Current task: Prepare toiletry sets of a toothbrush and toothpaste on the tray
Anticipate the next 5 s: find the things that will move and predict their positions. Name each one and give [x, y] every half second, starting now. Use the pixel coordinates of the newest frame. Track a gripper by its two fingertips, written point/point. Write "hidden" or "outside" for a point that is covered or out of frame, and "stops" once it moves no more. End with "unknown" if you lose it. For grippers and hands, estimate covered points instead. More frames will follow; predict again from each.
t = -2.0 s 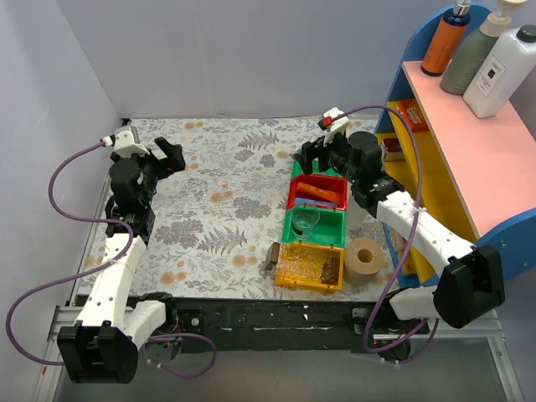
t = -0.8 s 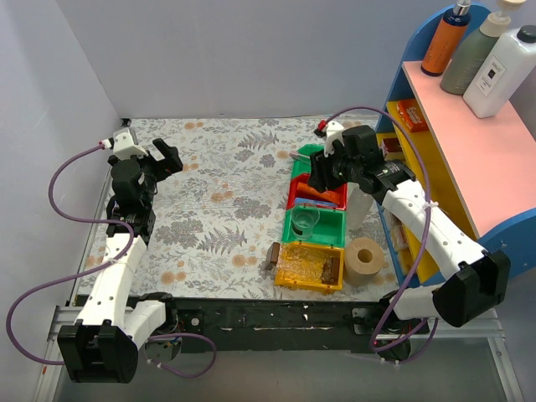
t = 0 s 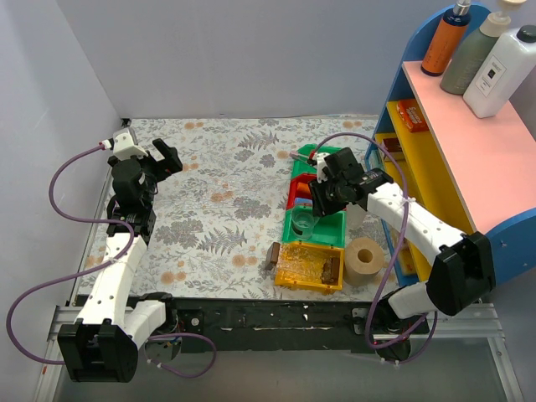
clear cup with dark base: [305, 220] [305, 220] [305, 220] [305, 215] [295, 209] [291, 209] [291, 208] [291, 209] [290, 207] [290, 204] [289, 202]
robot's left gripper: [145, 158]/[174, 147] [145, 158]/[174, 148] [144, 158]/[174, 148] [154, 156]/[184, 150] [234, 155]/[256, 167] [273, 178]/[292, 189] [275, 189]/[290, 195] [278, 190]/[289, 193] [273, 199]/[286, 201] [278, 199]/[284, 200] [278, 197]/[280, 197]
robot's right gripper: [314, 214]/[321, 211] [314, 212]/[319, 210] [316, 212]/[316, 212] [316, 204]/[316, 204] [302, 194]/[302, 194] [298, 195]/[298, 195] [297, 193]/[297, 193] [297, 194]/[297, 194] [295, 192]/[295, 192] stops

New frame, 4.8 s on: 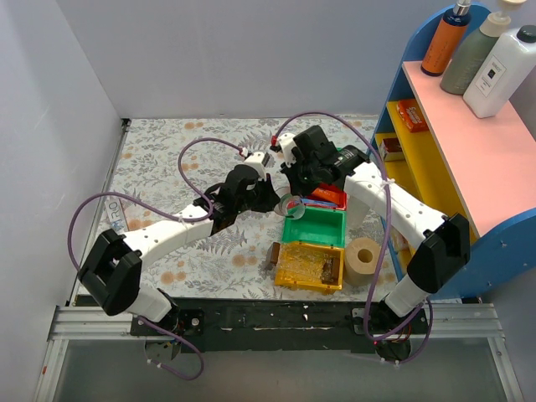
clear cup with dark base: [290, 203] [287, 198] [285, 193] [282, 188] [278, 187] [269, 192] [264, 197] [262, 201] [261, 204] [261, 206] [260, 208]
robot's left gripper: [279, 199]/[280, 199] [279, 193]/[281, 193] [274, 188]/[275, 188] [271, 187]/[273, 186] [268, 188]/[271, 188] [253, 175]/[275, 174] [243, 186]/[263, 189] [248, 197]/[261, 198] [254, 197]/[257, 197] [250, 195]/[254, 195] [246, 202]/[249, 202]
robot's right gripper: [293, 191]/[293, 191] [290, 185]/[299, 179] [293, 185]/[305, 180] [288, 187]/[296, 184] [290, 186]/[290, 186] [280, 188]/[280, 188] [271, 190]/[271, 190] [269, 191]/[269, 191] [267, 197]/[267, 197] [264, 196]/[264, 196] [255, 190]/[258, 187]

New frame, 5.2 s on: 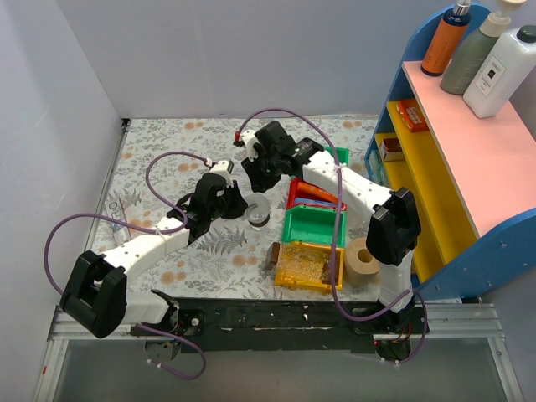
clear cup with dark base: [257, 209] [245, 201] [220, 186] [201, 182] [189, 180] [184, 179] stops
robot's left gripper: [245, 204]/[247, 204] [234, 195]/[237, 194] [205, 186]/[207, 185] [185, 183]/[187, 182] [176, 182]/[178, 180] [168, 183]/[170, 182] [168, 183]/[170, 181] [168, 182]/[170, 180] [169, 180]/[171, 179] [167, 177]/[172, 175] [162, 181]/[176, 172]
robot's right gripper: [254, 189]/[258, 185] [272, 173]/[281, 167] [283, 166]/[294, 161] [290, 165]/[300, 160] stops

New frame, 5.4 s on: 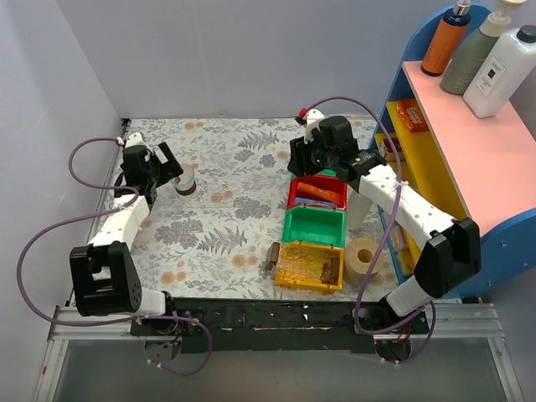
robot's left gripper: [153, 177]/[178, 164] [148, 169]/[178, 159] [201, 160]/[234, 157] [259, 214]/[289, 217] [266, 242]/[297, 246] [261, 249]/[290, 252] [263, 255]/[286, 258] [264, 257]/[284, 259] [268, 256]/[281, 258] stops
robot's right gripper: [289, 167]/[301, 161] [289, 166]/[300, 160] [292, 166]/[304, 161] [304, 161]/[317, 157] [313, 166]/[327, 161] [316, 167]/[330, 162] [316, 166]/[331, 162] [317, 168]/[331, 163] [318, 170]/[333, 166] stops

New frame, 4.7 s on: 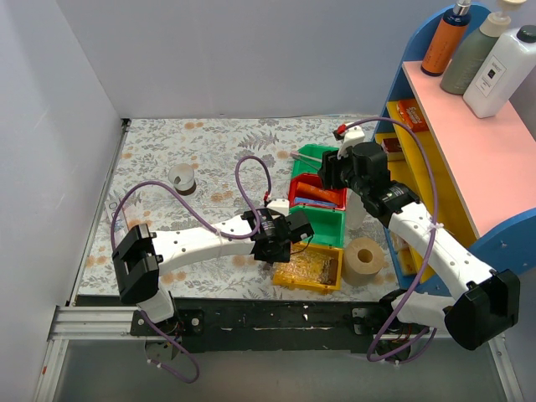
clear textured tray with wooden handles: [301, 263] [304, 259] [302, 253] [290, 242] [276, 227] [262, 209] [243, 192] [235, 187] stops
robot's left gripper: [267, 256]/[279, 257] [268, 253]/[280, 253] [267, 248]/[279, 248] [255, 237]/[267, 236] [241, 225]/[253, 224] [227, 208]/[238, 206] [208, 190]/[219, 188] [202, 187]/[212, 185] [206, 184]/[216, 183] stops
robot's right gripper: [319, 171]/[334, 167] [320, 171]/[335, 167] [320, 171]/[335, 167] [320, 171]/[335, 167] [320, 171]/[335, 167] [320, 171]/[335, 167] [320, 171]/[335, 167] [318, 174]/[333, 169] [304, 181]/[315, 177] stops

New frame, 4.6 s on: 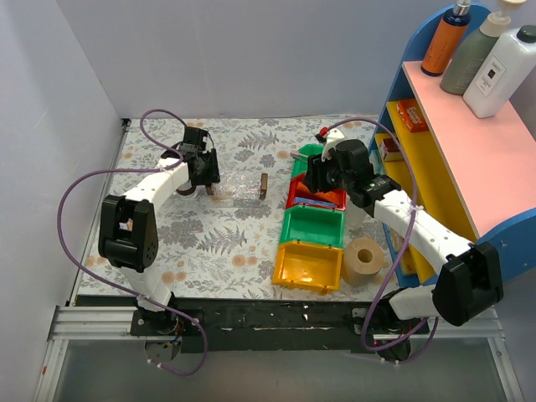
robot's left gripper: [208, 183]/[217, 181] [209, 183]/[218, 182] [209, 184]/[218, 183] [207, 182]/[217, 180] [205, 180]/[219, 177] [206, 178]/[223, 175] [206, 169]/[221, 167] [202, 136]/[219, 135] [196, 145]/[217, 145] [195, 140]/[216, 140] [195, 140]/[216, 140]
robot's right gripper: [304, 180]/[315, 176] [304, 180]/[316, 176] [304, 181]/[317, 177] [304, 182]/[317, 177] [304, 182]/[317, 177] [304, 182]/[317, 177] [297, 187]/[308, 182] [277, 181]/[286, 178] [270, 177]/[277, 176] [268, 179]/[275, 179] [264, 179]/[270, 180]

